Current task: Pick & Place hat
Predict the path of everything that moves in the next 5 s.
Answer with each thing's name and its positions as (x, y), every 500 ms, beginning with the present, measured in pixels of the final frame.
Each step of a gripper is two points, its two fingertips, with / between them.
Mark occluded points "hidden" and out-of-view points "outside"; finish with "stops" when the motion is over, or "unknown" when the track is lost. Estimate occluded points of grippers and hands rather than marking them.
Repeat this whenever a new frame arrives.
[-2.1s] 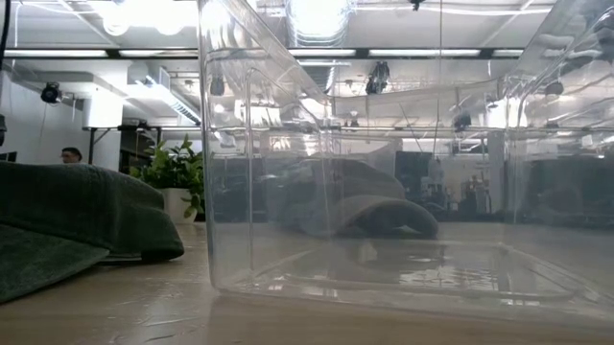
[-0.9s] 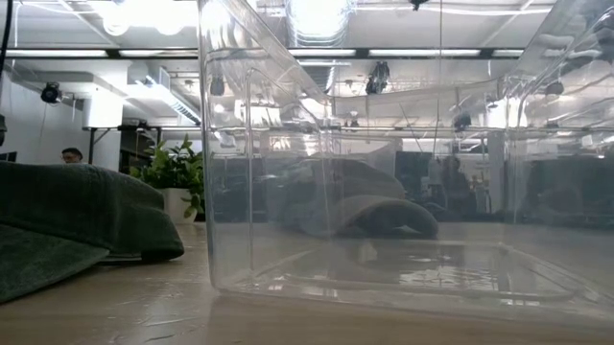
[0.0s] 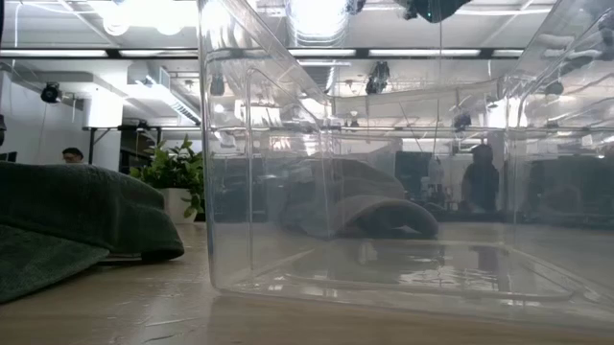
dark grey baseball cap: hidden (303, 11) (311, 109) (317, 134) (318, 159) (304, 180) (301, 184) stops
robot's right gripper: outside (348, 25)/(348, 25) (362, 94)/(362, 94) (371, 126)/(372, 128) (363, 113)/(373, 129) (381, 90)/(391, 105) (412, 84)/(421, 99) (471, 81)/(481, 99) outside outside outside

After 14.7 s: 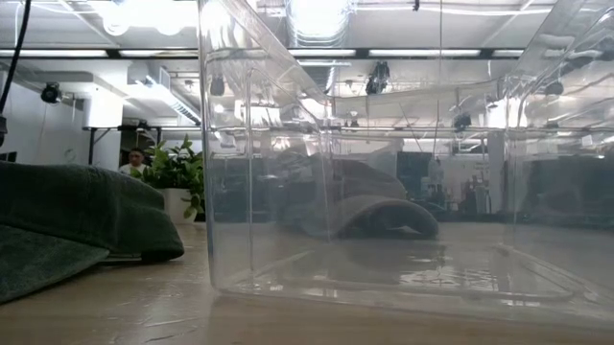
dark blue-grey baseball cap: hidden hidden (397, 35) (411, 127) (415, 166) (418, 196) stops
robot's right gripper: outside outside (408, 22)/(408, 24) (407, 15)/(408, 49) outside/(428, 24) outside outside outside outside outside outside

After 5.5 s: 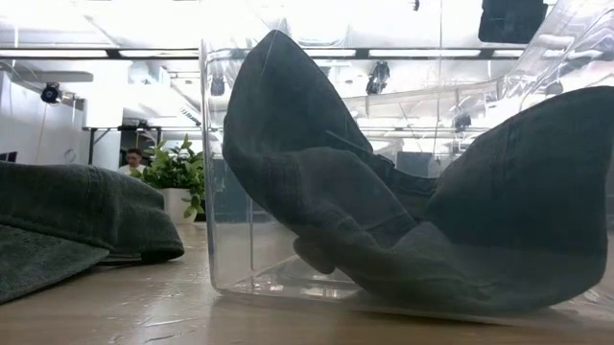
dark green baseball cap: (69, 224) (69, 224) (71, 224) (72, 195) (71, 178) (74, 218) stops

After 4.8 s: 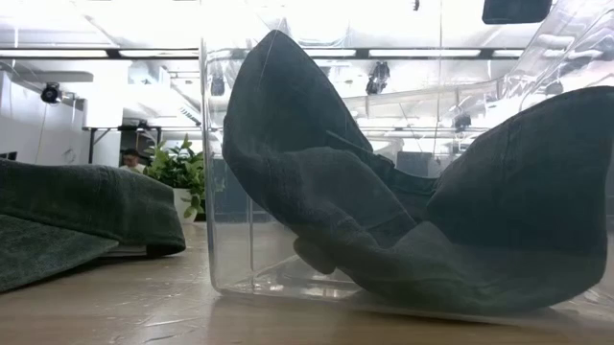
dark green baseball cap: (74, 218) (74, 218) (74, 218) (74, 218) (74, 218) (74, 218) (76, 220) (74, 230) (64, 231) (46, 236) (31, 213)

